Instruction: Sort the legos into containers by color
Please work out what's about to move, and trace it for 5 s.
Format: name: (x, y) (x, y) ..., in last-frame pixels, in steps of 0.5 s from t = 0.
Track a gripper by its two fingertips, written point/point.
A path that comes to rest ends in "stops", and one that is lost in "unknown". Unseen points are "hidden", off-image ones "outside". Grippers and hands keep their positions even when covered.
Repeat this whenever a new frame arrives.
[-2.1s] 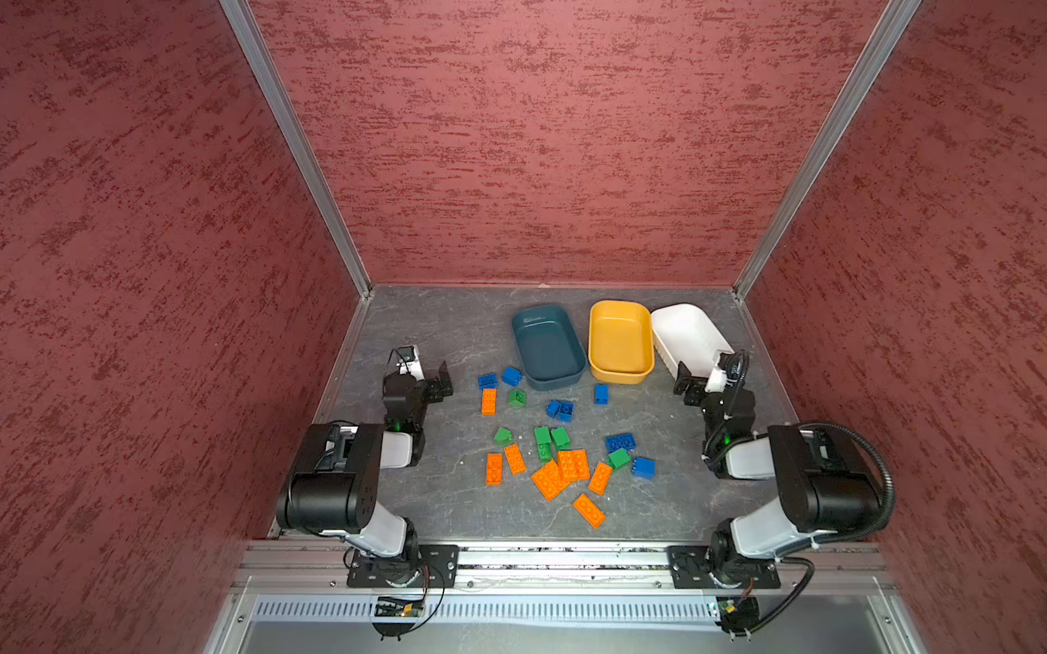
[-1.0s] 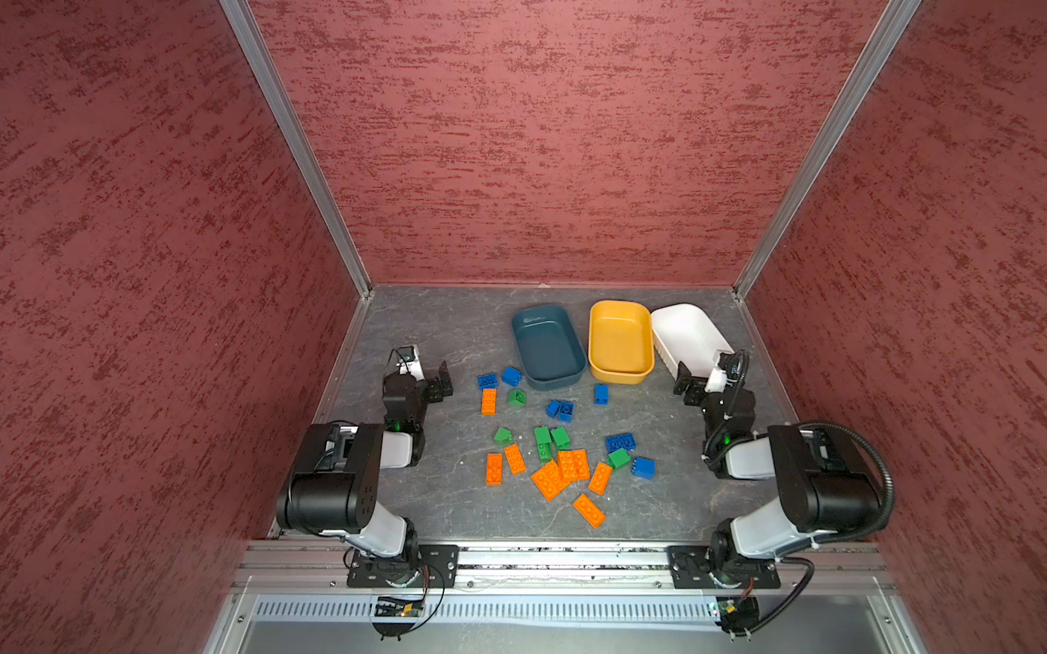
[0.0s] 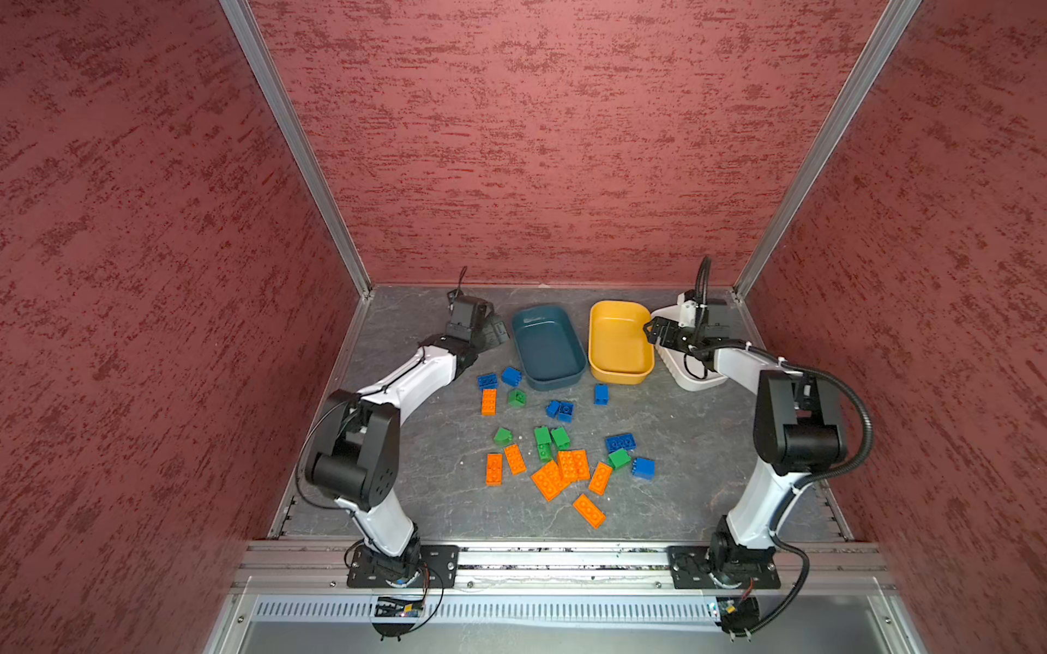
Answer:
dark teal bin: (548, 345) (547, 345) (528, 336) (515, 335) stops
yellow bin: (620, 342) (609, 338) (587, 331) (576, 332) stops
white bin: (690, 347) (675, 347) (650, 341) (638, 342) (639, 341) (643, 340) (637, 338) (631, 337) (631, 343) (638, 357) (637, 360)
small blue brick: (487, 381) (487, 381) (476, 384) (469, 387) stops
small blue brick: (512, 376) (509, 376) (491, 374) (484, 378) stops
robot's left gripper: (466, 339)/(500, 325) (507, 345)/(540, 335) (497, 331)/(528, 322) (486, 330)/(519, 324) (472, 331)/(506, 327) (459, 327)/(493, 327) (464, 317)/(497, 318) (476, 315)/(510, 318) (466, 330)/(504, 323) (441, 363)/(476, 346) (441, 363)/(476, 345)
robot's right gripper: (645, 326)/(674, 334) (629, 336)/(646, 340) (592, 327)/(608, 332) (598, 326)/(623, 334) (634, 315)/(659, 326) (632, 314)/(656, 325) (606, 315)/(627, 325) (610, 314)/(633, 325) (600, 370)/(624, 373) (596, 381)/(623, 382) (627, 377)/(642, 380)

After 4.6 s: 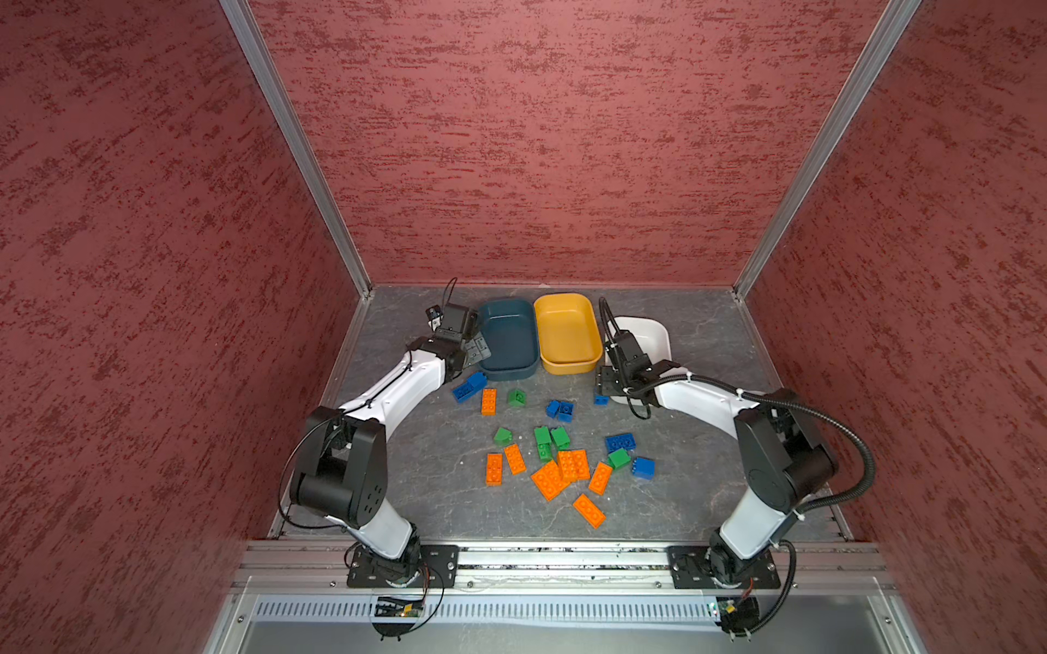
white bin: (640, 360) (636, 360) (634, 355) (632, 342) stops
small blue brick: (478, 381) (478, 381) (478, 381) (478, 381) (478, 381) (478, 381) (478, 381) (478, 381) (478, 381) (484, 387) (496, 396)
small blue brick: (600, 394) (600, 394) (600, 394) (600, 394) hidden hidden hidden (631, 342) hidden (641, 342) (641, 342)
robot's left gripper: (441, 363)/(476, 346) (441, 363)/(476, 345) (441, 362)/(476, 345) (438, 362)/(474, 344) (436, 361)/(472, 343) (437, 368)/(473, 350) (430, 397)/(463, 375) (438, 402)/(467, 381) (442, 392)/(469, 375) (448, 398)/(477, 382) (458, 406)/(487, 391)
robot's right gripper: (599, 380)/(626, 380) (639, 386)/(652, 389) (653, 409)/(663, 411) (643, 376)/(652, 377) (601, 392)/(621, 391) (595, 395)/(607, 393) (612, 343)/(624, 342) (620, 322)/(643, 324) (586, 354)/(617, 353) (565, 411)/(582, 389) (562, 424)/(567, 403)

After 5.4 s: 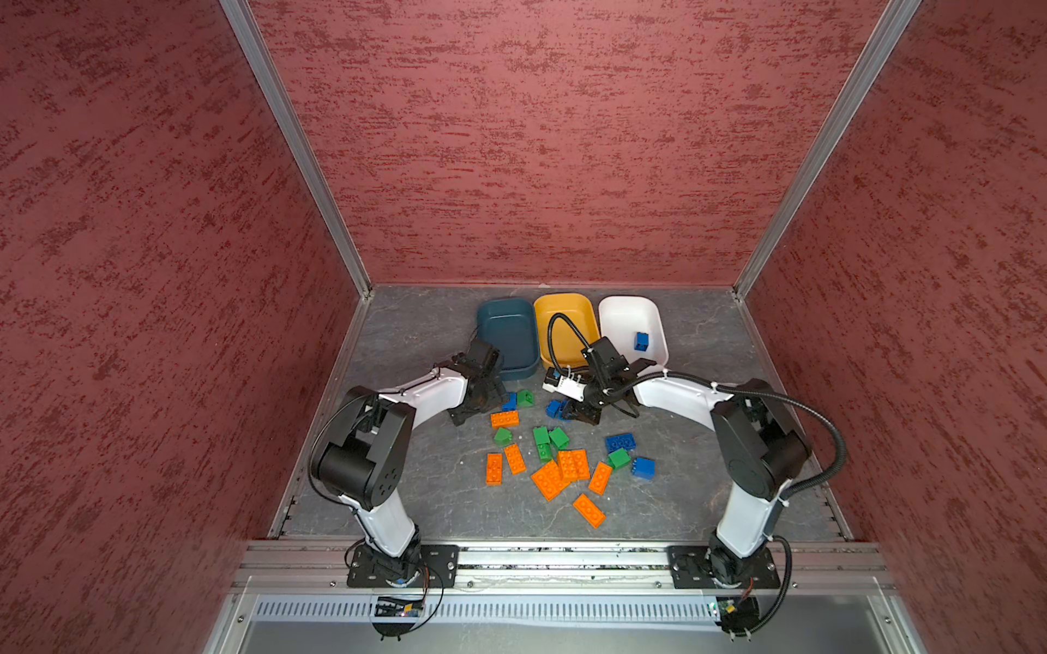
small blue brick: (568, 410) (623, 337) stops
small blue brick: (553, 407) (553, 407) (553, 407) (553, 407) (553, 407) (553, 407) (553, 407) (553, 407) (553, 407) hidden (584, 365)
small green brick: (504, 437) (504, 437) (504, 438) hidden hidden hidden hidden (576, 335) stops
robot's left gripper: (467, 415)/(499, 399) (479, 422)/(516, 412) (491, 429)/(525, 428) (496, 434)/(519, 437) (502, 438)/(514, 440) (534, 369)/(547, 370) (550, 328)/(573, 326) (525, 342)/(562, 340) (492, 362)/(529, 352) (490, 363)/(527, 353) (478, 374)/(514, 362)
robot's right gripper: (563, 416)/(566, 405) (617, 338)/(627, 334) (617, 325)/(638, 325) (616, 325)/(648, 325) (613, 333)/(645, 332) (582, 367)/(611, 357) (578, 393)/(608, 383) (565, 410)/(589, 396) (546, 415)/(561, 401) (549, 410)/(558, 402) (565, 381)/(574, 375)

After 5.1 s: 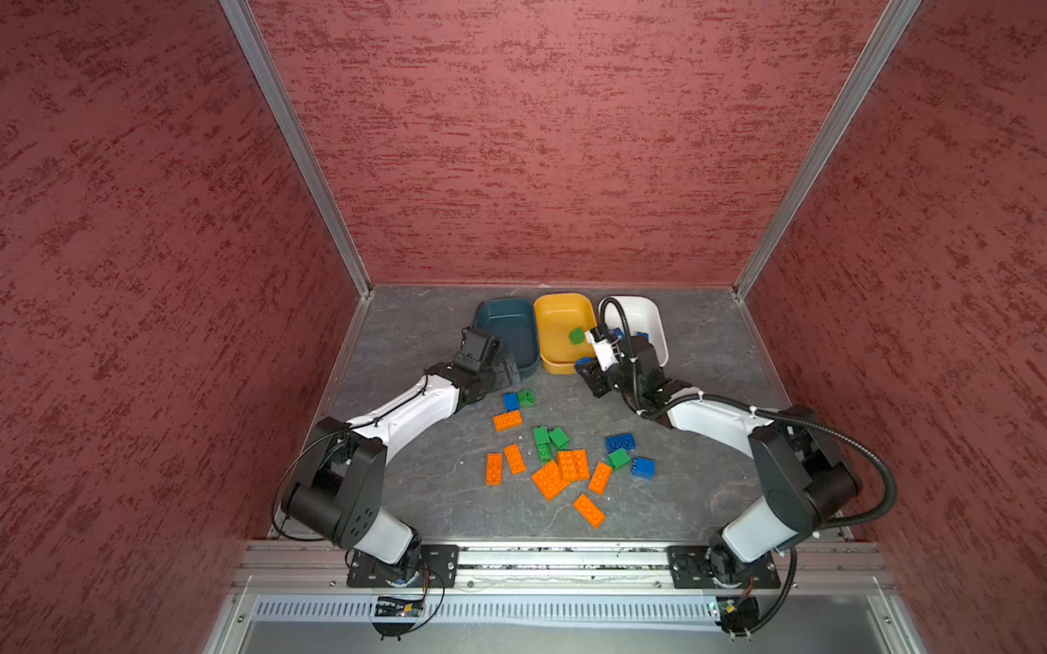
small blue brick: (584, 365) hidden hidden hidden hidden (620, 353) (620, 353) (620, 353) (620, 353) (620, 353) hidden
long orange brick: (507, 420) (507, 420) (509, 423) hidden (512, 438) (520, 435) hidden hidden (507, 355) stops
small green brick: (527, 397) (527, 397) hidden (527, 397) (527, 397) hidden hidden (527, 397) (527, 397) (527, 397) (545, 382)
robot's left gripper: (480, 381)/(516, 369) (490, 401)/(523, 389) (504, 413)/(536, 403) (511, 426)/(537, 427) (509, 425)/(530, 426) (512, 424)/(524, 426) (506, 392)/(519, 393) (493, 341)/(506, 336) (476, 348)/(510, 332) (448, 373)/(481, 352) (448, 372)/(480, 349)
robot's right gripper: (577, 368)/(586, 362) (620, 341)/(636, 340) (613, 343)/(647, 343) (614, 342)/(649, 341) (615, 346)/(650, 346) (631, 338)/(669, 343) (589, 372)/(623, 367) (550, 418)/(575, 396) (530, 413)/(543, 388) (525, 412)/(533, 387) (524, 412)/(526, 398)

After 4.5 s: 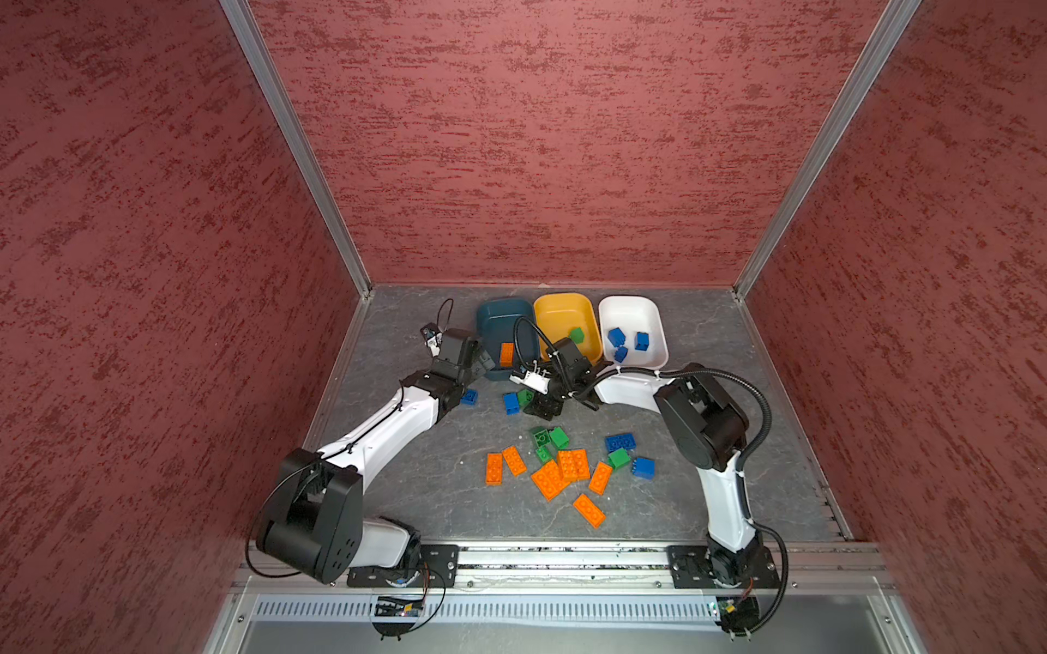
small blue brick: (512, 402) (511, 403) (510, 403) (509, 404) (509, 404) (509, 404) (509, 404) hidden (530, 397) (586, 362) hidden
small green brick: (527, 397) (545, 382) (563, 366) (574, 356) hidden hidden hidden (560, 353) stops
robot's left gripper: (448, 373)/(481, 352) (448, 372)/(480, 349) (451, 374)/(482, 350) (444, 389)/(474, 363) (444, 394)/(473, 367) (443, 398)/(473, 372) (432, 405)/(460, 376) (432, 411)/(460, 380) (438, 413)/(466, 384) (443, 408)/(470, 379) (436, 415)/(462, 384)
robot's right gripper: (525, 412)/(533, 387) (524, 412)/(526, 398) (542, 410)/(546, 399) (568, 339)/(578, 334) (563, 331)/(583, 326) (536, 375)/(565, 359) (496, 406)/(526, 388) (507, 409)/(522, 399) (522, 424)/(530, 416) (580, 366)/(591, 362) (624, 336)/(636, 336)

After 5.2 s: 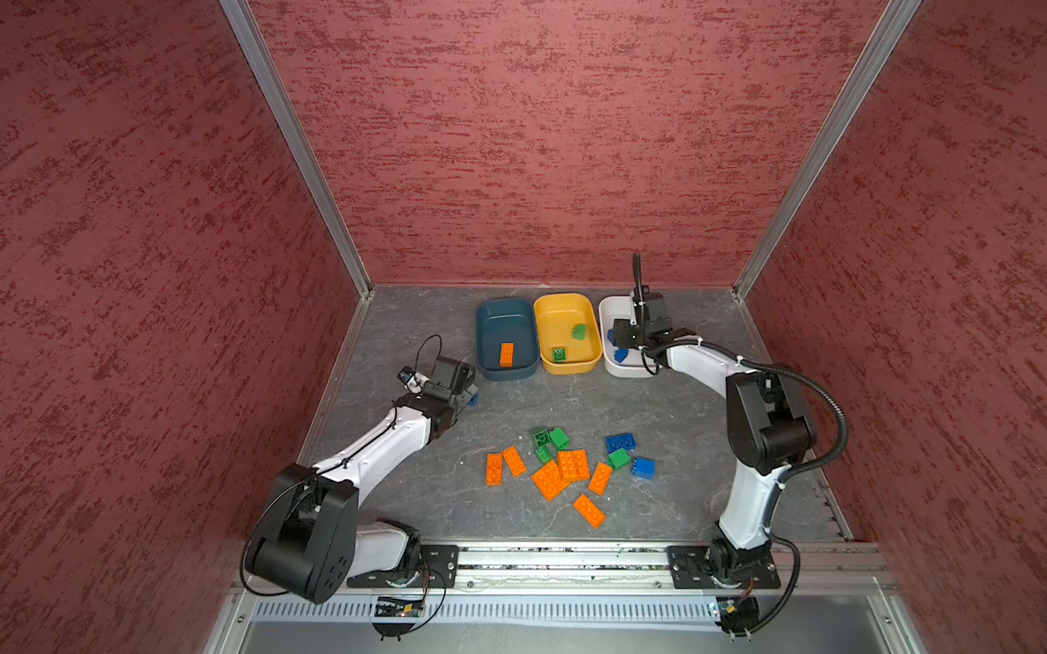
small blue brick: (468, 397) (468, 397) hidden hidden hidden hidden (638, 357) stops
robot's left gripper: (436, 417)/(462, 386) (446, 401)/(479, 385) (453, 400)/(484, 394) (459, 406)/(477, 404) (496, 367)/(515, 366) (594, 335)/(610, 335) (610, 340)/(642, 339) (571, 338)/(604, 332) (554, 346)/(586, 337) (549, 346)/(581, 337) (540, 345)/(573, 336)
robot's right gripper: (616, 329)/(640, 330) (624, 329)/(661, 331) (625, 327)/(662, 329) (624, 332)/(661, 334) (616, 349)/(651, 349) (648, 354)/(686, 363) (632, 389)/(666, 395) (603, 442)/(636, 439) (606, 440)/(630, 436) (606, 439)/(630, 434) (618, 410)/(643, 408)

